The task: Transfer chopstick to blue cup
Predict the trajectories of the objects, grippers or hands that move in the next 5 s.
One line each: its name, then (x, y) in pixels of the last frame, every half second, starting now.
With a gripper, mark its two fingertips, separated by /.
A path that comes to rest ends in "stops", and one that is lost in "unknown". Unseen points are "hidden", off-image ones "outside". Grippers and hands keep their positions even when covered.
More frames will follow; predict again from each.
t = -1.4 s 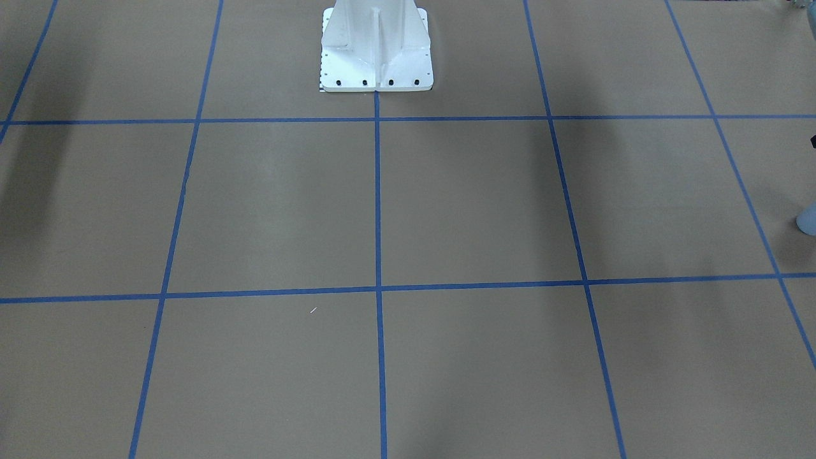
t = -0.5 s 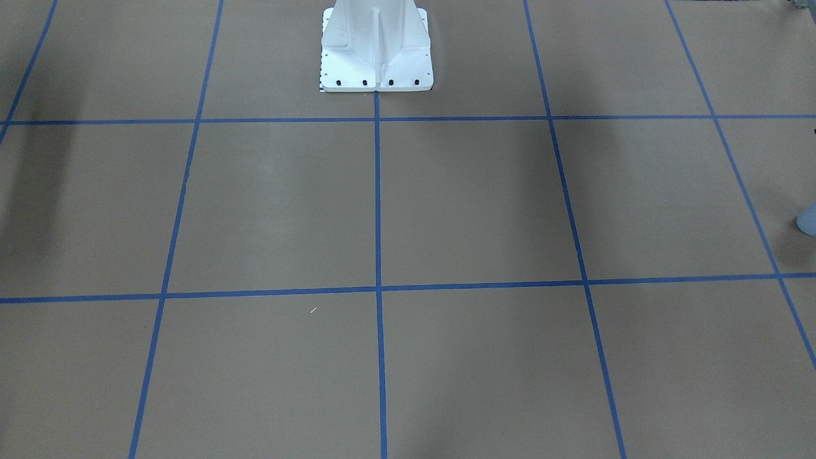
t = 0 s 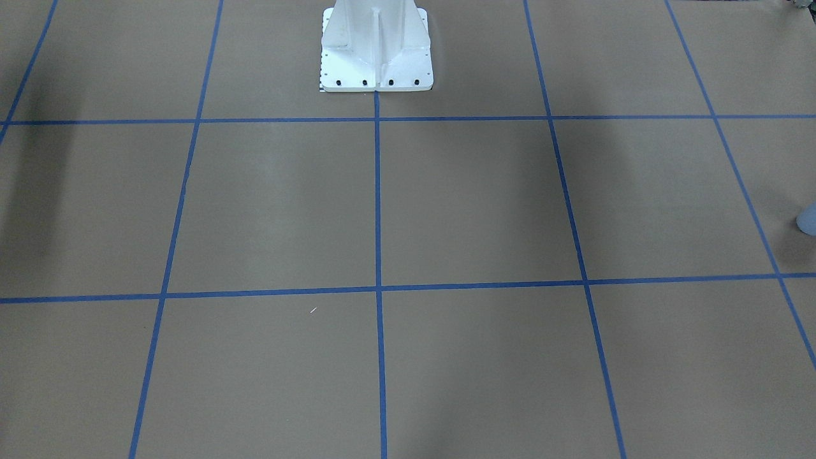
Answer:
blue cup: (813, 217) (813, 217) (813, 217) (813, 217) (813, 217) (813, 217) (811, 216) (791, 217) (703, 227) (616, 236) (521, 237)

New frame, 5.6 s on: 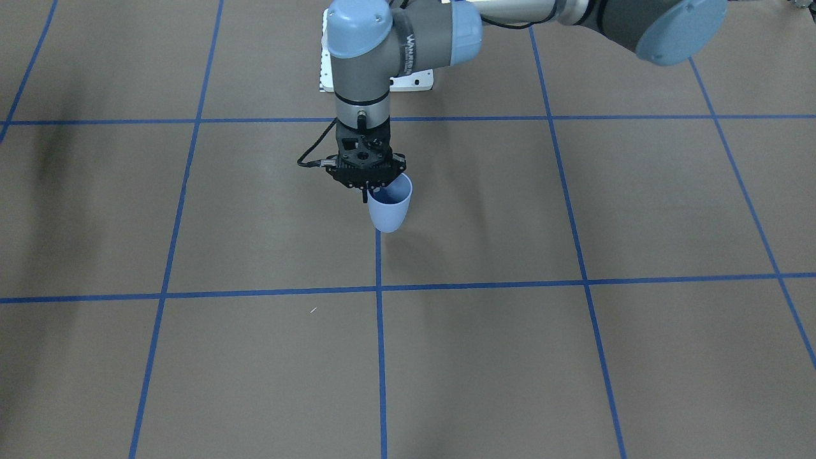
right gripper: (365, 201)/(375, 195) (354, 198)/(364, 192) (346, 189)/(373, 186) (337, 179)/(383, 179) (333, 173)/(389, 176) outside outside outside outside outside outside

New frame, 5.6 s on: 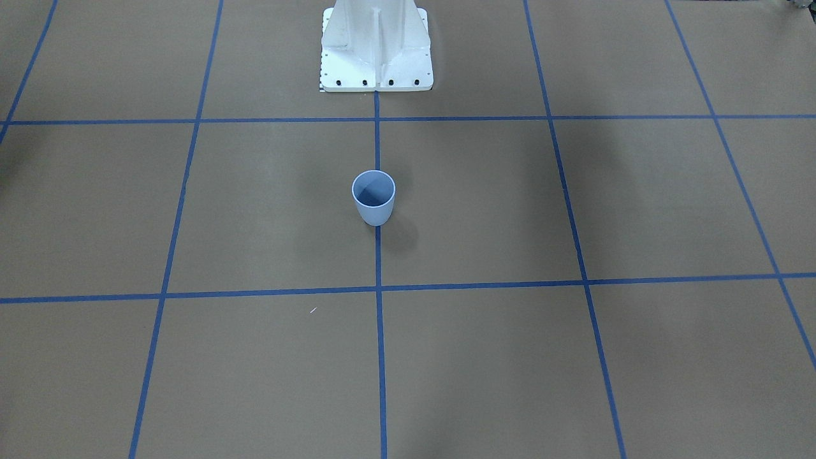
pink chopstick: hidden hidden hidden hidden hidden hidden hidden hidden (214, 198) (291, 175) (321, 163)
left gripper: outside outside outside outside outside outside outside outside (147, 168)/(154, 159) (235, 143)/(243, 135) (274, 131)/(282, 124)

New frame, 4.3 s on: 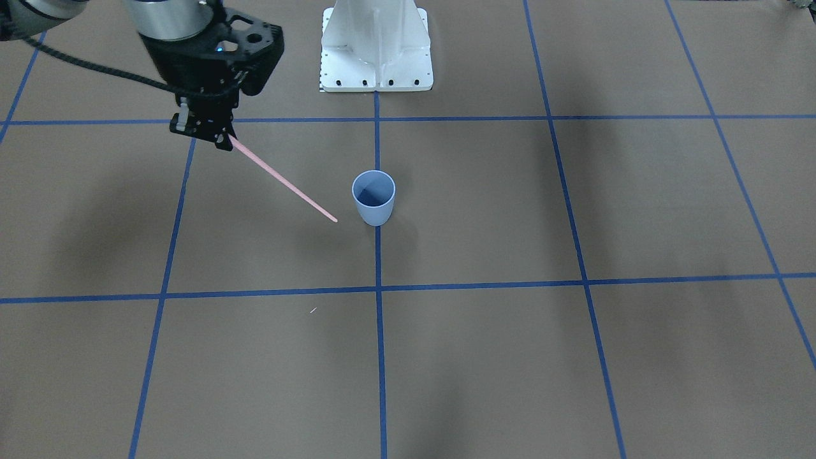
pink chopstick: (282, 179) (312, 166) (340, 156) (345, 157) (352, 165) (354, 171) stops
left gripper: (223, 147)/(231, 139) (262, 135)/(270, 128) (298, 124)/(305, 117) (306, 125)/(313, 119) (319, 132)/(326, 127) (330, 138)/(340, 121) (337, 140)/(352, 104) (225, 198)/(266, 152) (93, 264)/(165, 212) outside outside

